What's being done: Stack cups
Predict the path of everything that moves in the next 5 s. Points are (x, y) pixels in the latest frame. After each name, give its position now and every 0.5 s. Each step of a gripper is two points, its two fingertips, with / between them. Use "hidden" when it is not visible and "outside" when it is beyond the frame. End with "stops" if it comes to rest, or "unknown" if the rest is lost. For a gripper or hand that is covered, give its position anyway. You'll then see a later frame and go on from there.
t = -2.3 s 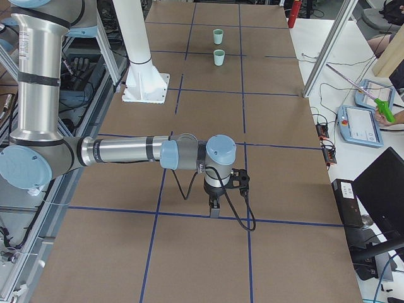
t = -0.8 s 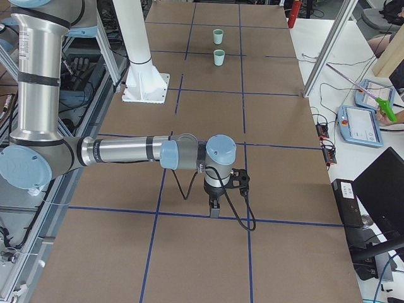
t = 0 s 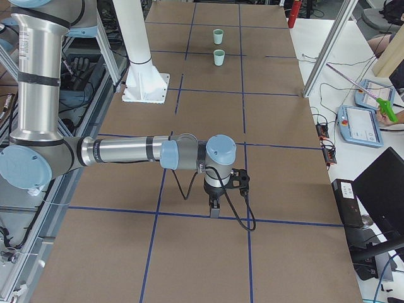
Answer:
pale green cup: (218, 37) (218, 37) (218, 37) (218, 37) (218, 37) (218, 37) (219, 35) (224, 29) (222, 34) (220, 40) (218, 45)
right gripper: outside outside outside (221, 26)/(220, 22) (220, 29)/(219, 26) (218, 32)/(218, 30) (219, 32)/(218, 30) (223, 26)/(222, 25) (220, 31)/(219, 30) (218, 36)/(217, 35) (217, 40)/(215, 38)

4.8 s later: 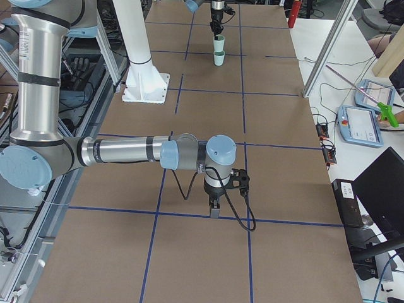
pale green cup: (218, 44) (218, 48) (218, 53) stops

